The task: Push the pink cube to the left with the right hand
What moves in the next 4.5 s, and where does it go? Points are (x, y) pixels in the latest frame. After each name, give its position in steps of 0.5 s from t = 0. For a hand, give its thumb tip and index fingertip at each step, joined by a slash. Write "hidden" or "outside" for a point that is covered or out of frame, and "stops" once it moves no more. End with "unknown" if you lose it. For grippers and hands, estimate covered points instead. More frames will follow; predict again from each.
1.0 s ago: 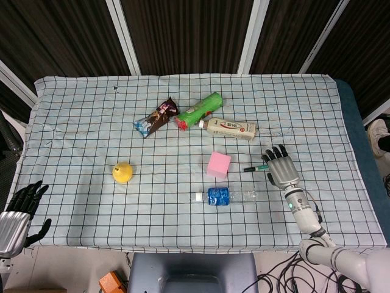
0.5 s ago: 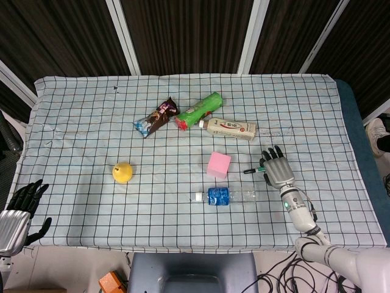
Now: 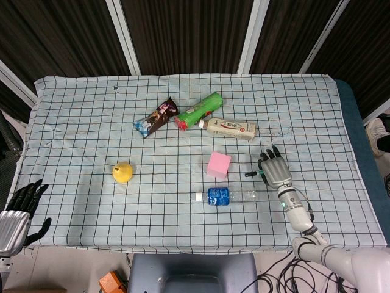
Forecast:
pink cube: (219, 165) (219, 165) (219, 165) (219, 165) (203, 166) (181, 169) (165, 175) stops
green marker with black cap: (261, 172) (262, 172) (261, 171) (251, 167) (229, 164) (206, 164) (198, 166) (239, 169) (254, 174) (253, 173)
right robot hand: (263, 173)/(260, 161) (264, 173)/(261, 161) (263, 172)/(260, 160) (254, 169)/(251, 156) (232, 167)/(228, 154) (208, 166)/(203, 153) (200, 169)/(196, 156) (241, 172)/(237, 160) (263, 181)/(257, 163) (272, 186)/(263, 159)

